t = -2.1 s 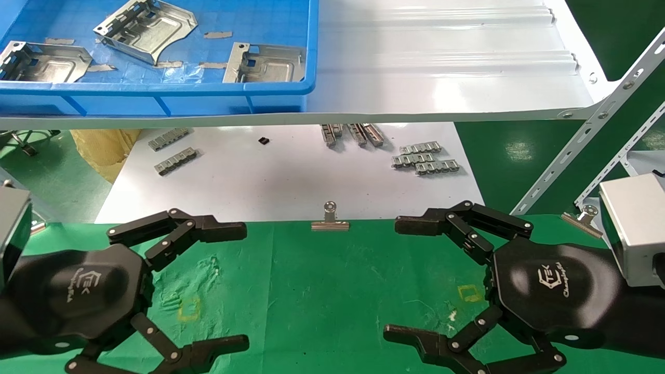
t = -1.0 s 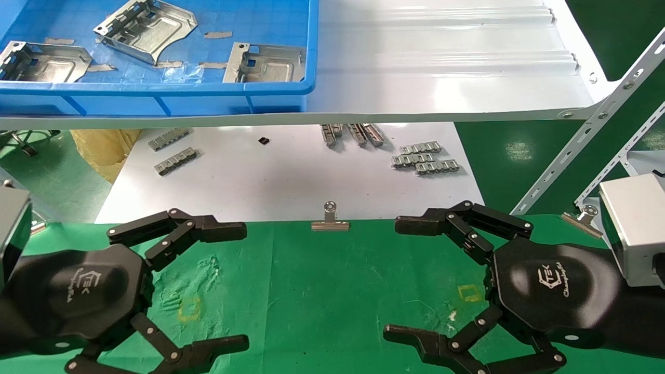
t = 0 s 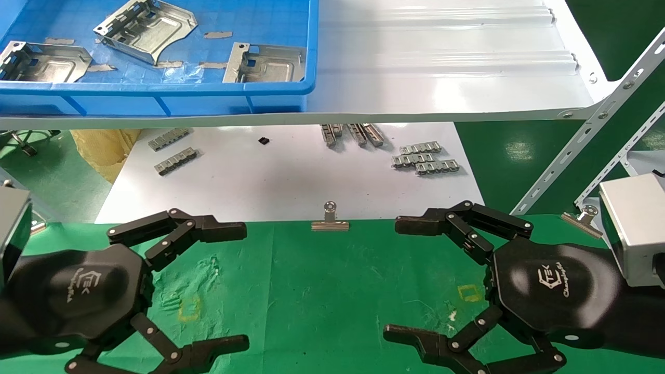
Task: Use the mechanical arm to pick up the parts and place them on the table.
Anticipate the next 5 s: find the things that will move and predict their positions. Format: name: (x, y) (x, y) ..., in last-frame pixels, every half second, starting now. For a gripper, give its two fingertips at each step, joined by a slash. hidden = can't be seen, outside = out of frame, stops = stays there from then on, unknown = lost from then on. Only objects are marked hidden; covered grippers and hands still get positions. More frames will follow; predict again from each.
stamped silver metal bracket: (146, 29) (146, 29) (146, 29) (146, 29) (146, 29) (146, 29) (146, 29) (146, 29) (146, 29) (146, 28) (165, 29)
robot's left gripper: (235, 338)/(234, 245) (235, 338)/(234, 245) (235, 338)/(234, 245) (235, 338)/(234, 245) (235, 338)/(234, 245) (233, 255)/(224, 176) (196, 3)/outside (153, 21)/outside (140, 25)/(104, 7) (131, 18)/(113, 9) outside
robot's right gripper: (389, 335)/(395, 227) (389, 335)/(395, 227) (388, 334)/(394, 227) (381, 320)/(387, 235) (373, 294)/(376, 254) (371, 278)/(372, 268) (372, 276)/(372, 270) (371, 280)/(373, 266) (374, 301)/(379, 248) (383, 325)/(389, 232) (389, 334)/(395, 227)

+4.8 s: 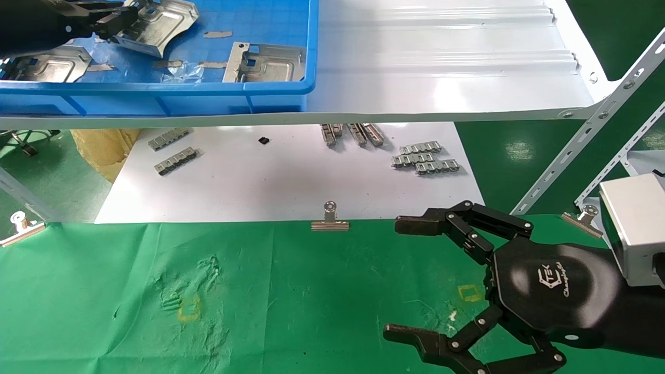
stamped silver metal bracket: (151, 23) (187, 38) (214, 67) (192, 195) (184, 302) (182, 297) stops
robot's left gripper: (130, 8)/(121, 3) outside (195, 18)/(192, 9) (191, 177)/(190, 169) (186, 262)/(187, 255) (185, 271)/(186, 264) (191, 263)/(191, 249) (191, 260)/(186, 229) (204, 261)/(196, 215) (219, 261)/(209, 208) (229, 274)/(220, 211)

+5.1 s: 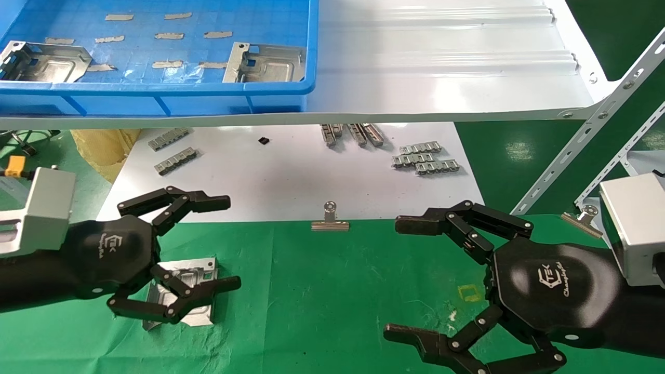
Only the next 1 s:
robot's left gripper: (230, 280)/(222, 214) (235, 332)/(233, 242) (235, 346)/(235, 250)

